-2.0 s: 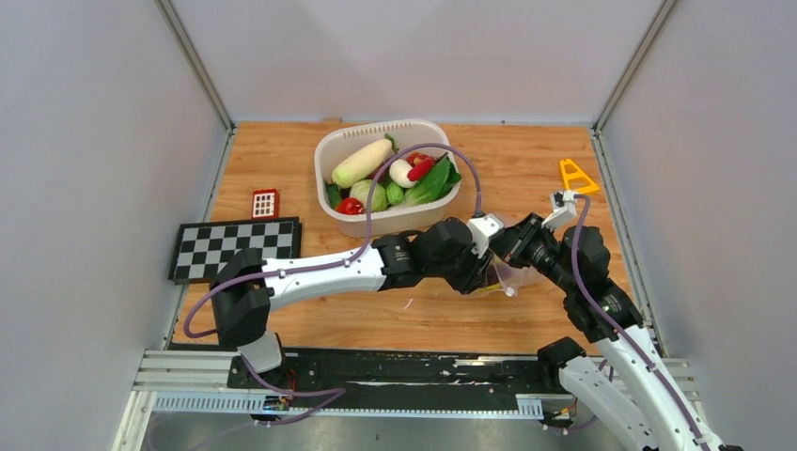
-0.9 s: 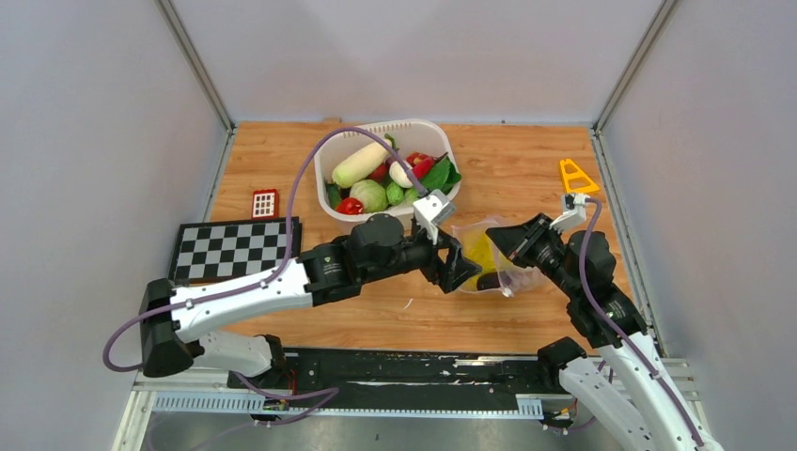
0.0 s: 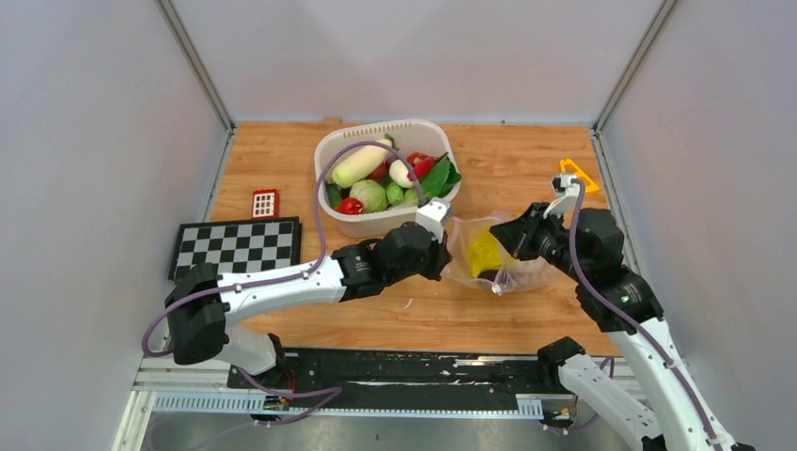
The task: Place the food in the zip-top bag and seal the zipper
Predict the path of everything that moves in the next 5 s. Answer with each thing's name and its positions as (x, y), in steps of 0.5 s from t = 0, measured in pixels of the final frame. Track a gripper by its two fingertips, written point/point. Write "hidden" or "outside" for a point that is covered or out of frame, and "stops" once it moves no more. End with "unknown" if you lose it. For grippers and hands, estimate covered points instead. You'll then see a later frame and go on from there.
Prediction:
clear zip-top bag: (498, 254) (491, 246) (486, 240) (485, 237) (485, 234) (485, 234) (483, 234) (483, 235) (482, 237) stops
red chili pepper: (421, 169) (421, 169) (421, 169) (421, 169) (421, 169) (421, 169) (421, 169) (419, 165) (405, 173) (437, 223) (454, 243)
yellow banana bunch: (483, 252) (484, 237) (483, 231) (482, 229) (481, 228) (481, 227) (480, 228) (479, 228) (477, 230) stops
robot's left gripper: (450, 256)/(450, 256) (461, 226)/(461, 226) (461, 224)/(461, 224) (435, 193)/(463, 211) (403, 180)/(434, 200) (398, 155)/(427, 169) (408, 173)/(424, 181) (409, 174)/(414, 177) (384, 186)/(389, 189) (407, 229)/(410, 235) (428, 243)/(430, 251)
robot's right gripper: (492, 228)/(493, 228) (505, 228)/(514, 226) (507, 213)/(508, 213) (506, 211)/(507, 211) (502, 205)/(504, 205) (498, 206)/(499, 206) (496, 207)/(498, 207) (497, 209)/(499, 209) (495, 211)/(496, 211) (493, 211)/(494, 211) (487, 216)/(489, 216)

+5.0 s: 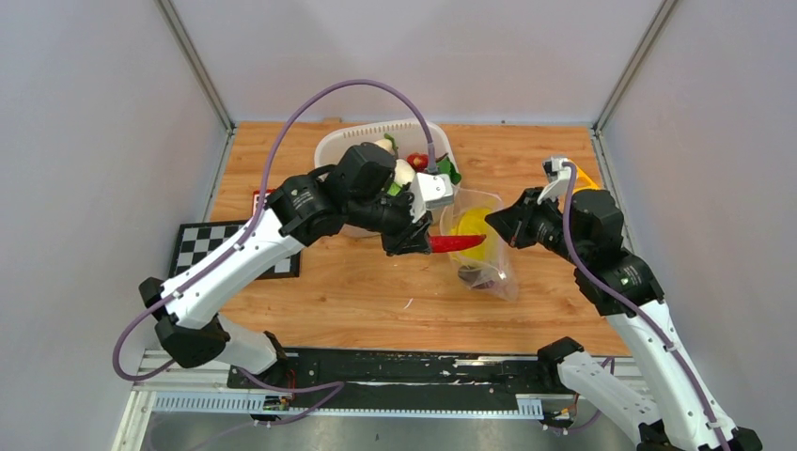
red chili pepper: (455, 243) (463, 259) (461, 270) (483, 289) stops
white radish with green leaves: (402, 172) hidden hidden (402, 172) (402, 172) (402, 172) (402, 172) hidden (390, 152) (397, 152) (409, 170)
robot's left gripper: (429, 243)/(431, 250) (443, 254)/(444, 261) (451, 248)/(451, 269) (452, 229)/(458, 265) (381, 165)/(416, 191) (382, 149)/(419, 154) (383, 165)/(417, 164) (392, 173)/(414, 171) (389, 173)/(408, 172) (374, 163)/(395, 166) (384, 182)/(397, 197)

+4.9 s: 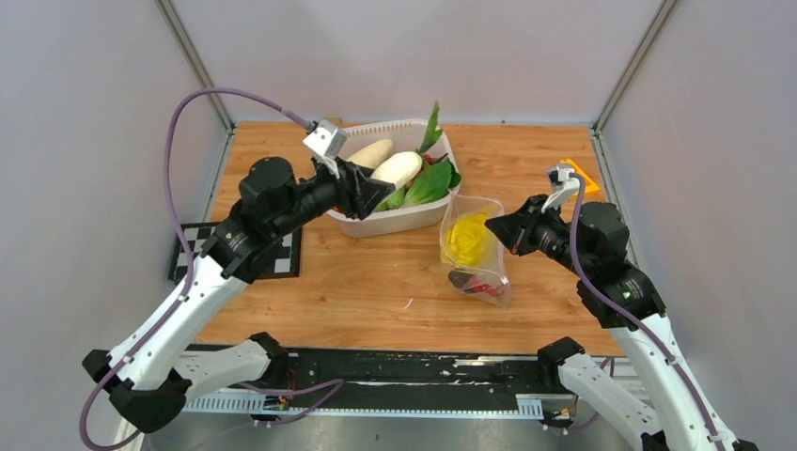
clear zip-top bag: (476, 249) (476, 249) (475, 250) (474, 251) (477, 254) (482, 254) (485, 252) (490, 249) (496, 247) stops
red chili pepper: (483, 288) (483, 288) (483, 288) (484, 289) (488, 291) (493, 292) (495, 289) (498, 285) (502, 281) (509, 277) (507, 277)
white radish with green leaves: (405, 161) (430, 210) (449, 236) (458, 240) (468, 257) (476, 268) (481, 265) (487, 263) (496, 261) stops
yellow banana bunch: (470, 239) (470, 239) (469, 239) (468, 239) (471, 241) (475, 242) (478, 239) (482, 238) (488, 239) stops
robot's left gripper: (377, 173)/(394, 185) (400, 228)/(404, 247) (411, 234)/(421, 248) (437, 229)/(449, 242) (459, 250)/(471, 262) (468, 258)/(481, 270) (464, 250)/(479, 269) (465, 277)/(471, 286) (474, 272)/(482, 282) (488, 267)/(498, 280) (473, 242)/(489, 265)

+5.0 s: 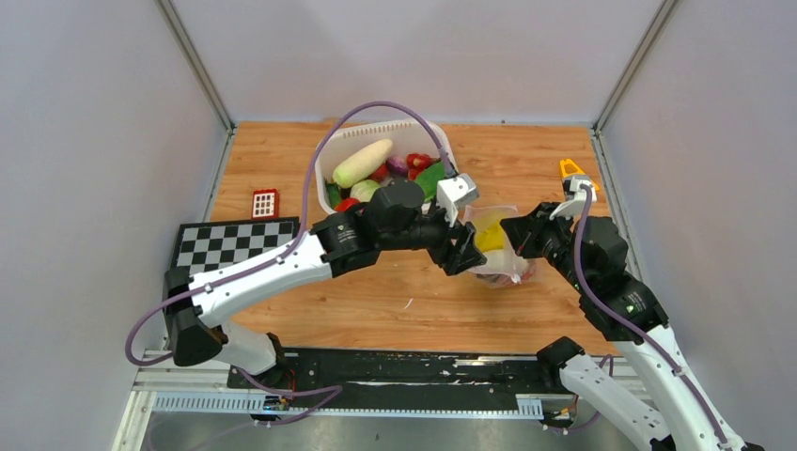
white plastic basket: (387, 177) (387, 177) (387, 177) (387, 179) (381, 203) (376, 225) stops
round green cabbage: (369, 196) (369, 196) hidden hidden hidden hidden hidden (369, 250) (369, 250) (368, 244) (386, 232)
light green cucumber: hidden hidden hidden (397, 194) (396, 221) (397, 244) (395, 242) (395, 240) (395, 240) (392, 239) (380, 245)
robot's left gripper: (470, 238)/(486, 261) (413, 223)/(441, 246) (370, 196)/(404, 209) (384, 204)/(412, 217) (389, 228)/(411, 243) (389, 269)/(411, 285) (360, 233)/(391, 248) (348, 251)/(379, 265) (348, 248)/(380, 258) (357, 248)/(370, 252) (352, 228)/(366, 231)

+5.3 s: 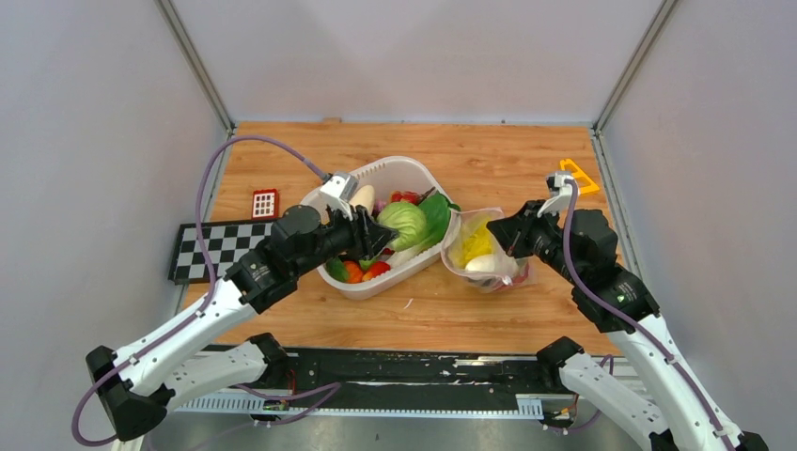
clear zip-top bag: (486, 248) (487, 249) (487, 252) (491, 266) (506, 285) (497, 278) (491, 268) (489, 270) (485, 260) (482, 249) (482, 256)
red chili pepper: (508, 277) (508, 277) (508, 279) (501, 307) (504, 329) (494, 324) (483, 316) (484, 319) (478, 309) (474, 298) (481, 304)
white radish with green leaves: (489, 265) (491, 267) (493, 270) (487, 285) (498, 304) (492, 299) (484, 292) (481, 293) (478, 284) (478, 277) (482, 287)
round green cabbage: (402, 225) (462, 243) (462, 250) (475, 243) (492, 260) (487, 256) (477, 248) (475, 251) (478, 243) (487, 238) (491, 249)
yellow banana bunch: (477, 244) (478, 244) (483, 241) (495, 264) (511, 285) (505, 279) (498, 268) (496, 268) (485, 258) (474, 243) (473, 245)
robot's left gripper: (386, 227)/(397, 232) (445, 240)/(451, 249) (446, 249)/(457, 257) (464, 240)/(477, 250) (479, 261)/(493, 275) (469, 247)/(487, 271) (425, 241)/(451, 261) (429, 231)/(444, 236) (452, 232)/(452, 232) (461, 227)/(461, 227) (426, 222)/(450, 232)
robot's right gripper: (489, 223)/(490, 223) (487, 224)/(489, 224) (487, 226)/(488, 226) (478, 227)/(479, 226) (484, 232)/(485, 232) (490, 229)/(491, 229) (489, 227)/(490, 227) (486, 229)/(487, 229) (492, 220)/(494, 220) (505, 225)/(507, 224) (501, 227)/(503, 227)

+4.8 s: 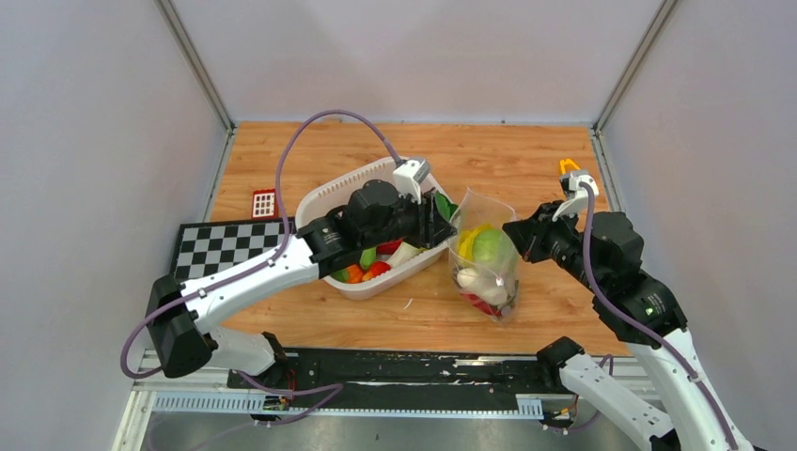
round green cabbage: (493, 249) (487, 249) (483, 250) (482, 251) (479, 253) (477, 254) stops
light green cucumber: (367, 247) (367, 247) (367, 247) (367, 247) (367, 247) (365, 248) (364, 249) (365, 247) (372, 245) (379, 229) (419, 223)
yellow banana bunch: (474, 244) (471, 247) (467, 251) (466, 253) (463, 255) (462, 257) stops
robot's left gripper: (444, 225)/(456, 230) (401, 215)/(431, 231) (351, 217)/(386, 226) (352, 231)/(384, 240) (380, 209)/(412, 216) (368, 223)/(396, 229) (357, 226)/(386, 231) (349, 239)/(378, 244) (364, 235)/(381, 238) (365, 210)/(381, 212) (411, 205)/(422, 214)
robot's right gripper: (504, 225)/(506, 224) (499, 226)/(501, 226) (497, 227)/(498, 227) (494, 228)/(495, 228) (492, 228)/(494, 228) (491, 228)/(492, 228) (487, 228)/(489, 228) (485, 228)/(486, 228) stops

